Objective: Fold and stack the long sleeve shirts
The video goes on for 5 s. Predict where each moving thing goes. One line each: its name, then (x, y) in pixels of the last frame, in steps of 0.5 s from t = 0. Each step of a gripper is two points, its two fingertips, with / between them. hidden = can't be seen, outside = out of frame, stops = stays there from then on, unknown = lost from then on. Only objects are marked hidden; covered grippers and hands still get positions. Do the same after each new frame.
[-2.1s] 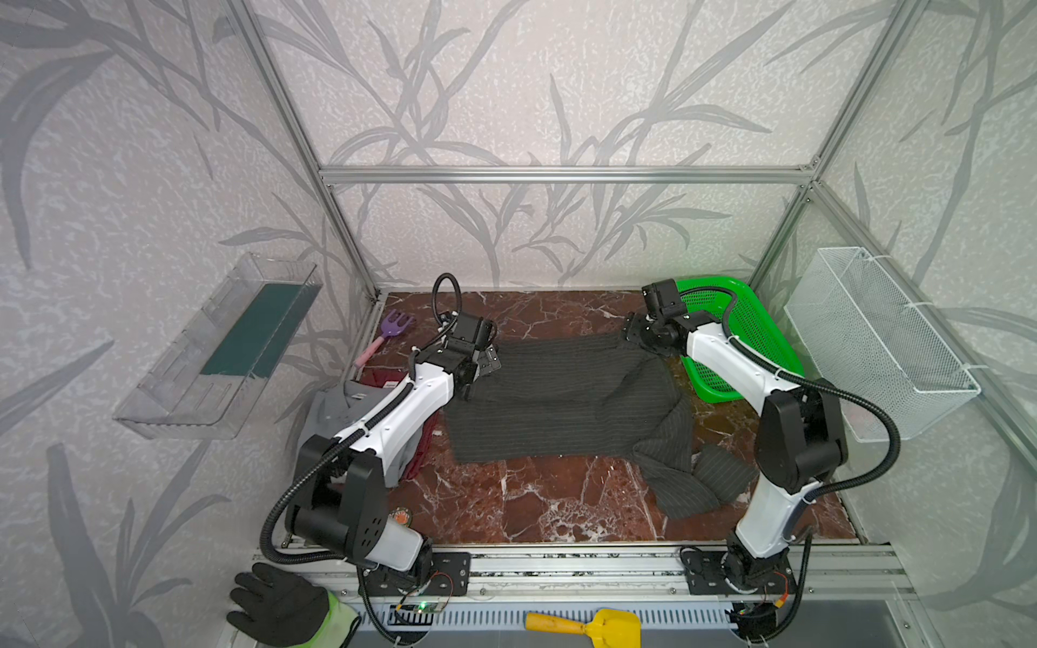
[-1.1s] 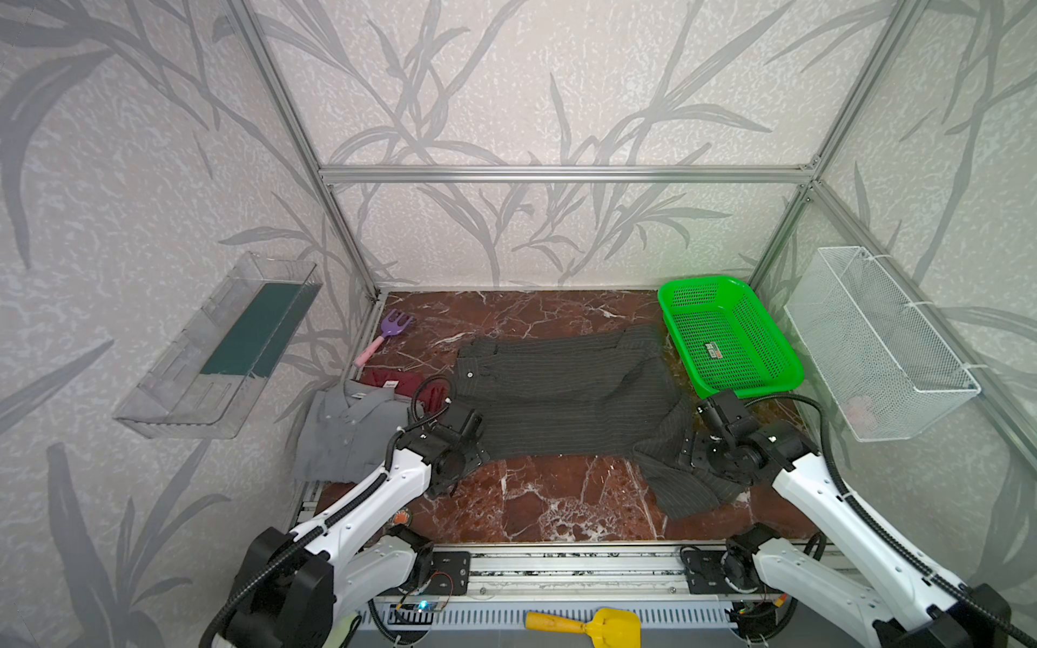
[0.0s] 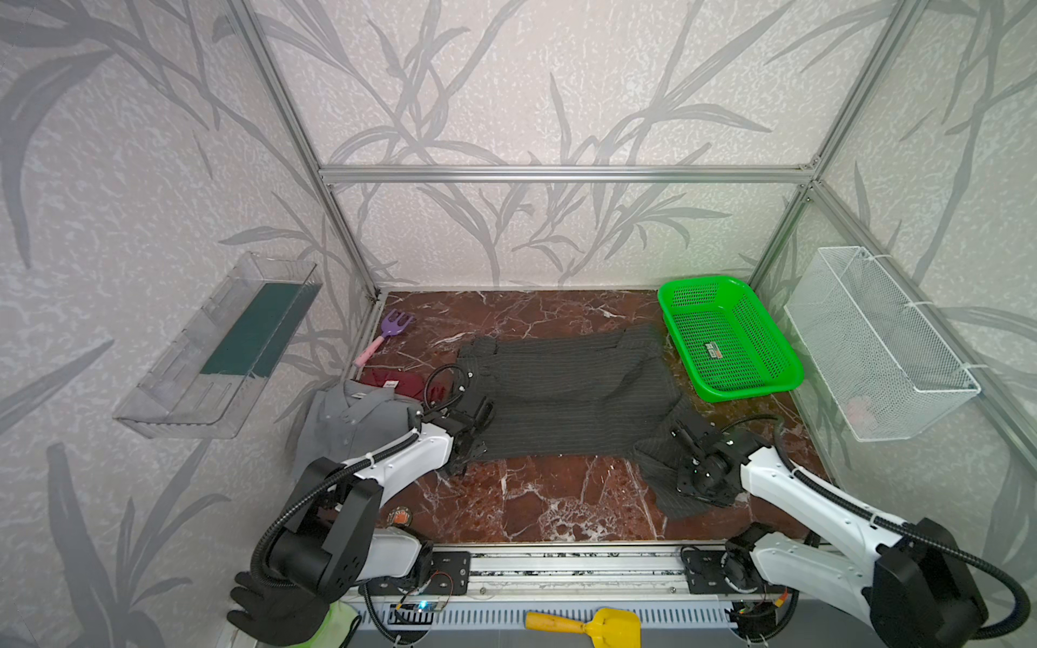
dark grey pinstriped shirt: (587, 408) (584, 403) (576, 391) (571, 383) stops
left gripper: (470, 463)/(463, 454) (461, 463)/(457, 457) (460, 457)/(457, 453) (456, 427)/(452, 422) (461, 391)/(458, 386) (459, 382)/(455, 377) (462, 377)/(455, 370) (474, 379)/(463, 365) (475, 389)/(468, 371) stops
right gripper: (680, 489)/(684, 475) (684, 473)/(686, 464) (700, 437)/(702, 430) (685, 396)/(687, 390) (660, 362)/(661, 355) (638, 350)/(642, 343) (636, 346)/(642, 339) (656, 364)/(665, 355) (672, 393)/(678, 382) (669, 375)/(673, 369) (662, 333)/(666, 328)

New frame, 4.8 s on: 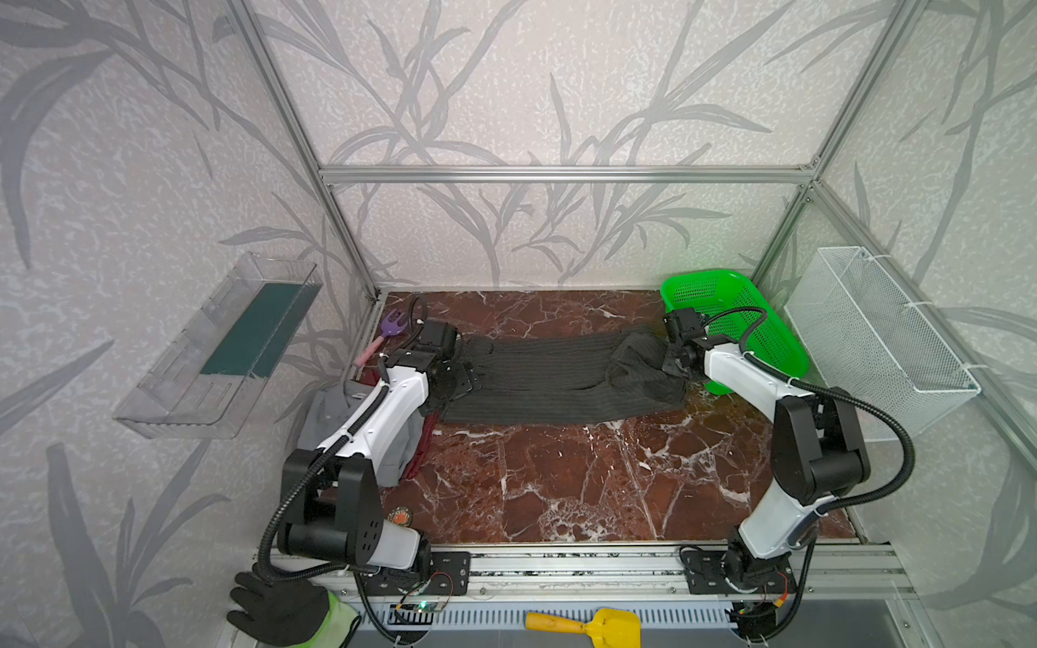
left gripper: (476, 389)/(470, 371) (479, 387)/(471, 369) (482, 385)/(473, 367) (483, 384)/(475, 364) (490, 379)/(489, 353) (513, 365)/(521, 337) (543, 348)/(558, 320) (549, 367)/(567, 336) (568, 371)/(583, 344) (570, 357)/(580, 340) (569, 345)/(573, 337)
right gripper: (668, 366)/(671, 361) (652, 300)/(655, 294) (623, 262)/(627, 256) (595, 276)/(599, 269) (559, 305)/(562, 299) (560, 311)/(563, 305) (566, 321)/(567, 314) (567, 319)/(569, 313) (568, 319)/(570, 313) (578, 326)/(580, 314) (606, 334)/(608, 316)

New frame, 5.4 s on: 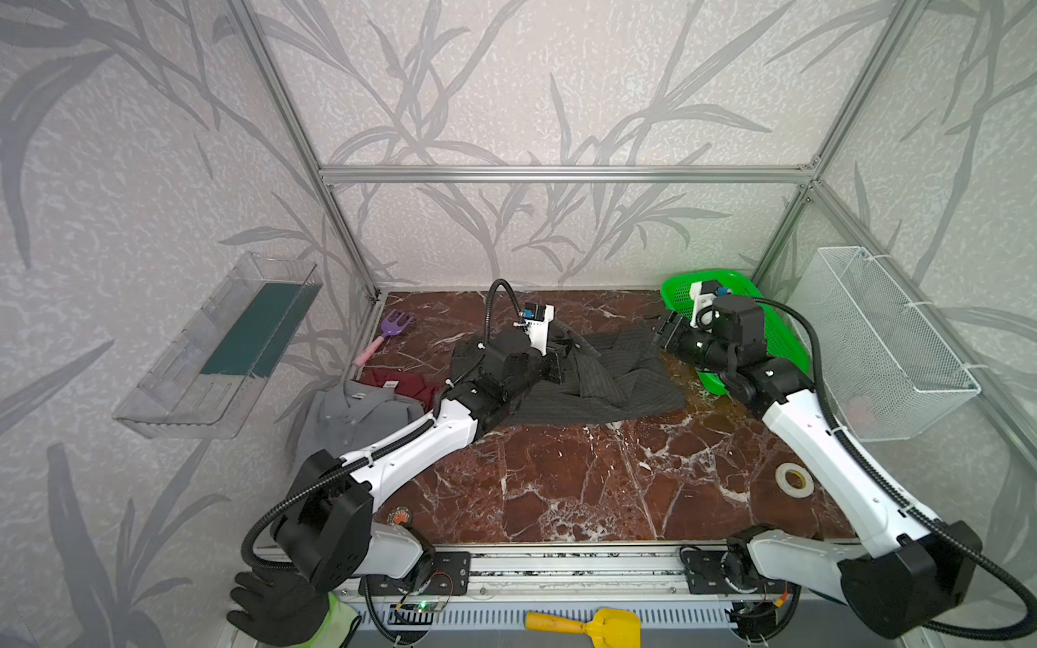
left gripper: (565, 347)/(567, 340) (565, 348)/(567, 342) (566, 355)/(568, 347) (569, 373)/(575, 358) (576, 392)/(589, 368) (577, 401)/(591, 377) (585, 406)/(602, 383) (609, 408)/(625, 387) (636, 410)/(648, 390) (658, 401)/(668, 383) (680, 386)/(689, 369)
right gripper: (658, 340)/(661, 316) (616, 374)/(619, 353) (601, 356)/(606, 341) (596, 335)/(599, 329) (604, 300)/(607, 294) (626, 283)/(630, 276) (650, 301)/(653, 294) (699, 286)/(702, 280) (724, 285)/(727, 278) (734, 302)/(737, 295) (736, 327)/(739, 321)

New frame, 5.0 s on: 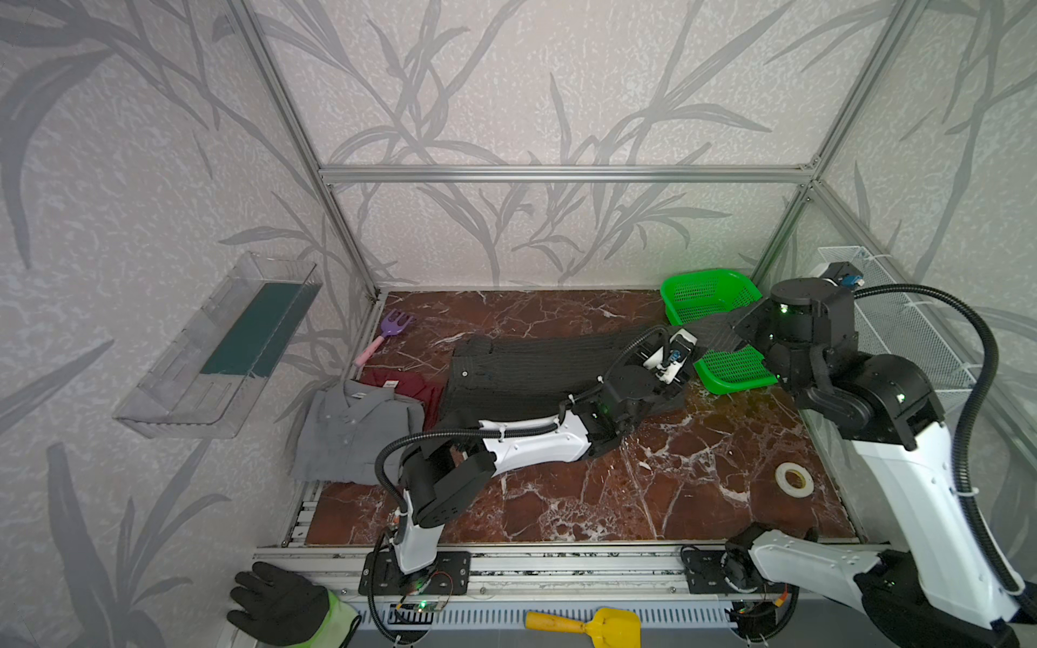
left gripper: (680, 386)/(689, 369) (684, 381)/(693, 366) (702, 382)/(708, 371) (665, 404)/(674, 394) (664, 413)/(672, 403) (672, 419)/(678, 408) (678, 421)/(682, 409) (682, 420)/(685, 408) (679, 421)/(684, 411) (680, 426)/(685, 418) (682, 413)/(686, 405)
right gripper: (736, 327)/(739, 321) (729, 347)/(732, 340) (739, 368)/(742, 361) (755, 380)/(757, 373) stops

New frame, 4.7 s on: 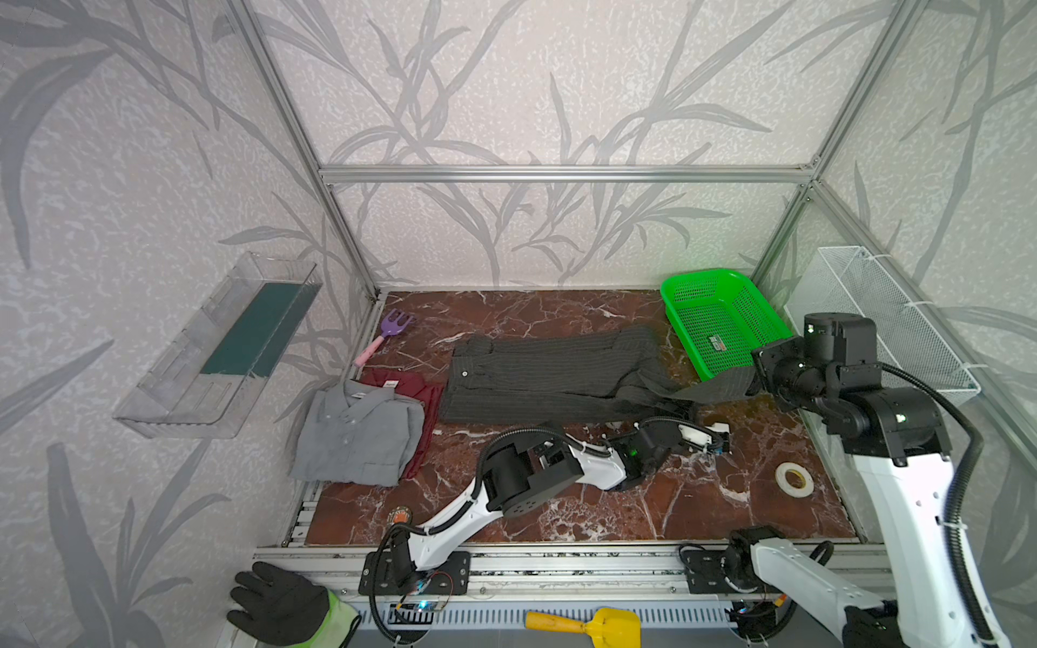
left gripper: (687, 415)/(690, 407) (679, 411)/(684, 403) (671, 410)/(676, 403) (659, 409)/(664, 403) (642, 391)/(646, 385) (626, 363)/(629, 357) (622, 334)/(624, 326) stops
right gripper: (753, 374)/(755, 368) (762, 373)/(763, 366) (755, 378)/(756, 372) (756, 392)/(752, 374) (738, 409)/(733, 386) (709, 412)/(706, 390) (689, 411)/(693, 392) (664, 405)/(670, 387) (658, 400)/(663, 386) stops

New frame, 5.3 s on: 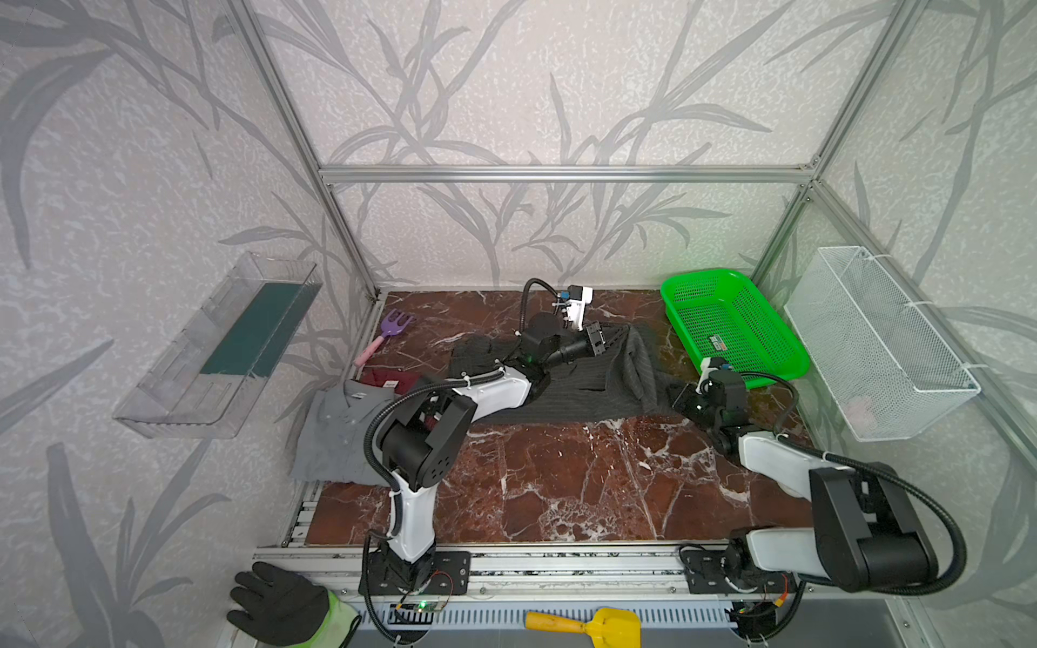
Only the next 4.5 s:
dark grey pinstriped shirt: (564, 376) (567, 376) (579, 366) (584, 358) (584, 351) (578, 352) (567, 373) stops
left gripper: (624, 334)/(625, 326) (625, 334)/(627, 326) (639, 322)/(641, 312) (635, 311)/(637, 298) (593, 313)/(598, 287) (531, 355)/(530, 322) (496, 405)/(494, 371) (486, 405)/(483, 369) (483, 405)/(478, 368) (463, 411)/(455, 382)
right gripper: (669, 395)/(672, 389) (687, 384)/(690, 377) (715, 342)/(719, 336) (717, 291)/(720, 284) (708, 244)/(712, 237) (671, 233)/(674, 227) (625, 314)/(629, 308) (574, 352)/(577, 345) (522, 381)/(525, 374) (463, 382)/(467, 376)

